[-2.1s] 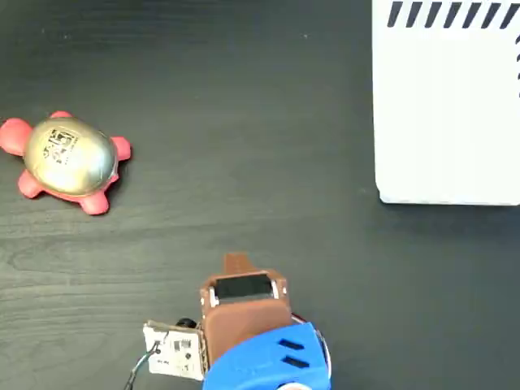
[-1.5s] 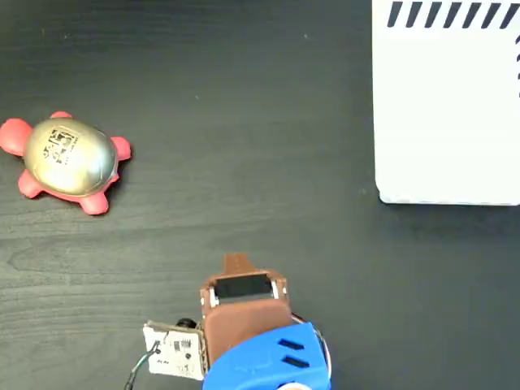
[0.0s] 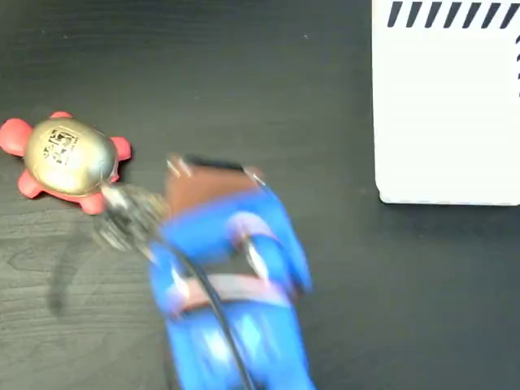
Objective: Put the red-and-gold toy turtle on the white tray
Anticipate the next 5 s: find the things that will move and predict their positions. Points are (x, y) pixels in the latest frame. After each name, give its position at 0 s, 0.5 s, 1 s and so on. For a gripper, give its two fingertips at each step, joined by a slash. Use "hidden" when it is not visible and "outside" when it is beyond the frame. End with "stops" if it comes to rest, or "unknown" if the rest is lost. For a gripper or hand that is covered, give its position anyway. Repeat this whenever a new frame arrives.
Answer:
red-and-gold toy turtle: (67, 160) (67, 160) (67, 160) (67, 160) (67, 160) (67, 160) (67, 161) (65, 165) (63, 169) (61, 129) (58, 61)
brown robot gripper: (204, 175)/(206, 184) (63, 102)/(80, 145) (55, 100)/(47, 162) (64, 109)/(45, 176) (74, 115)/(46, 184) (82, 119)/(50, 186) (87, 123)/(53, 186) (85, 132)/(54, 186) (81, 140)/(54, 186) (78, 99)/(61, 145) (74, 30)/(74, 78)

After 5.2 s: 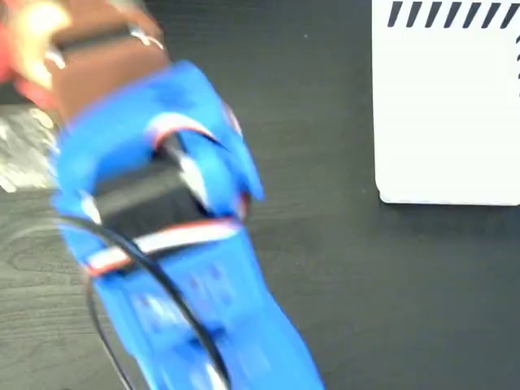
red-and-gold toy turtle: (57, 34) (131, 89) (217, 105) (352, 61) (448, 68) (475, 62) (474, 67) (474, 73) (448, 93) (440, 98) hidden
brown robot gripper: (73, 2)/(80, 50) (151, 53)/(158, 99) (243, 70)/(245, 116) (384, 37)/(371, 84) (480, 50)/(461, 100) (506, 49)/(483, 99) (508, 52)/(482, 106) (510, 55)/(481, 114) (513, 47)/(475, 115) (514, 45)/(474, 116) (452, 12)/(426, 63)

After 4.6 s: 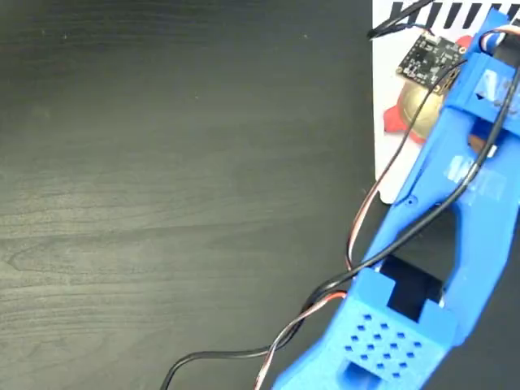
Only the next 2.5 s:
brown robot gripper: (514, 45)/(474, 116) (436, 4)/(414, 49) (273, 102)/(272, 136) (232, 217)/(234, 228) (243, 254)/(244, 259) (245, 255)/(245, 260)

